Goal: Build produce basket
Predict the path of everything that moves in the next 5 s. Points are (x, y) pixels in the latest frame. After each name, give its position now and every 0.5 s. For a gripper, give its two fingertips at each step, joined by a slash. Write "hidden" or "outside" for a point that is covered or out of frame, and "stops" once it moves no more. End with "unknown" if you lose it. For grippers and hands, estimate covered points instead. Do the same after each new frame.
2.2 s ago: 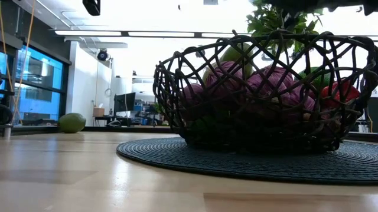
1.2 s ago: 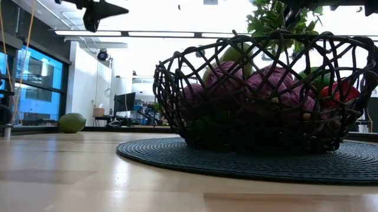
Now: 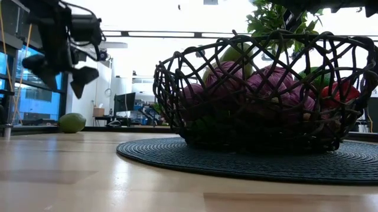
green mango: (72, 123) (72, 123) (72, 123) (73, 123) (73, 123) (72, 123) (71, 123) (70, 123) (73, 122) (75, 121) (111, 60)
robot's left gripper: (56, 90)/(79, 96) (59, 101)/(82, 105) (63, 117)/(86, 118) (65, 122)/(87, 124) (65, 122)/(85, 124) (64, 121)/(84, 124) (60, 115)/(82, 116) (60, 122)/(82, 122) (63, 122)/(79, 123) (67, 120)/(83, 119) (107, 81)/(118, 73)

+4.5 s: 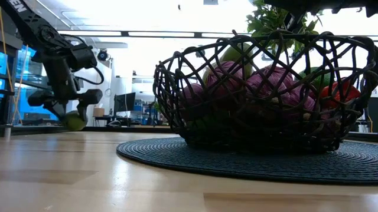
green mango: (75, 121) (111, 60) hidden hidden hidden hidden (204, 12) (196, 65) (193, 81) stops
robot's left gripper: (67, 120)/(83, 119) (107, 81)/(118, 73) outside outside outside outside (196, 16)/outside (195, 74)/(212, 67) (184, 82)/(202, 78) (184, 86)/(205, 81) (187, 79)/(209, 72)
robot's right gripper: (260, 10)/(260, 10) (260, 10)/(260, 10) outside outside outside outside outside (285, 4)/(285, 4) stops

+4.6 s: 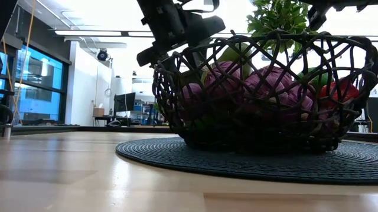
robot's left gripper: (184, 86)/(205, 81) (187, 76)/(210, 69) (178, 30)/(196, 18) outside outside (123, 1)/outside outside stops
robot's right gripper: (285, 5)/(285, 5) (286, 5)/(286, 5) (286, 6)/(286, 6) (282, 6)/(282, 6) (276, 11)/(276, 11) (276, 3)/(276, 3) (276, 0)/(276, 0) outside outside (209, 2)/(209, 2) (197, 21)/(202, 31)

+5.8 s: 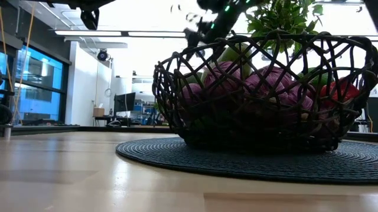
robot's right gripper: (185, 64)/(203, 71) (182, 105)/(202, 109) (183, 123)/(203, 124) (180, 122)/(201, 125) (182, 123)/(200, 125) (173, 104)/(189, 106) (180, 78)/(190, 82) outside/(217, 19) outside/(230, 6) outside/(236, 18) outside/(240, 14)

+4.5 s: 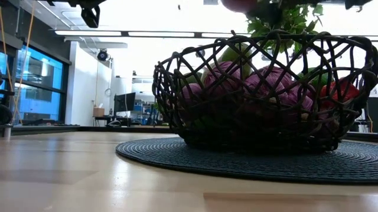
round red fruit: (240, 1) (243, 0) (244, 2) (242, 52) (250, 74) hidden hidden hidden hidden hidden hidden
robot's right gripper: outside/(236, 18) outside/(240, 14) outside/(240, 19) (244, 57)/(240, 71) (249, 82)/(241, 90) (247, 88)/(241, 93) (248, 90)/(243, 95) (249, 90)/(242, 94) (266, 58)/(258, 70) outside/(259, 22) outside/(259, 24)

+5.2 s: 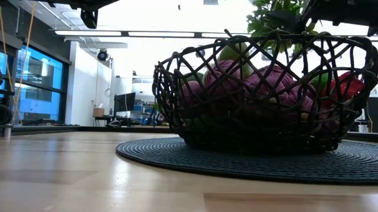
robot's left gripper: outside outside outside (123, 10)/outside (123, 11)/outside (113, 24)/outside outside outside outside outside outside
robot's right gripper: outside/(260, 20) (267, 13)/(267, 14) (268, 16)/(268, 16) (268, 16)/(268, 16) (268, 16)/(268, 16) (268, 16)/(268, 16) (268, 22)/(268, 22) (268, 28)/(268, 28) (268, 30)/(268, 30) (268, 35)/(268, 35) (268, 35)/(268, 35)

